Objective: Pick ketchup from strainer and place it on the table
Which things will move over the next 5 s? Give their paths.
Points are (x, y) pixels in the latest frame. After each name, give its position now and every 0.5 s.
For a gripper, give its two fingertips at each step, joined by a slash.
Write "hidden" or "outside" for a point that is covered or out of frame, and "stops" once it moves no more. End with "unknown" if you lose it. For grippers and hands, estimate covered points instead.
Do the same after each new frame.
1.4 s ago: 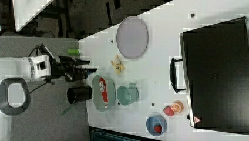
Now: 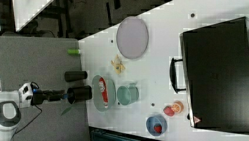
red ketchup bottle: (103, 92) (103, 92) (103, 92) (103, 92) (103, 92) (103, 92) (98, 93) (88, 93) (87, 92) (104, 87) (121, 82)
black robot gripper: (68, 96)/(64, 92) (79, 94)/(75, 92) (90, 93)/(86, 92) (101, 93)/(97, 92) (103, 93)/(99, 92) (105, 92)/(102, 92) (101, 93)/(98, 93) (92, 94)/(88, 94) (91, 94)/(87, 93) (108, 89)/(104, 88) (126, 85)/(121, 84)

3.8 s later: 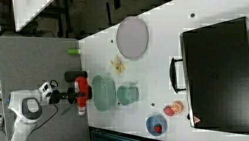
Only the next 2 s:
red ketchup bottle: (81, 94) (99, 89) (116, 84) (133, 79) (140, 79)
black robot gripper: (85, 95)/(81, 94) (103, 91)/(99, 90) (120, 86)/(116, 85) (138, 82)/(133, 81) (146, 81)/(142, 80)

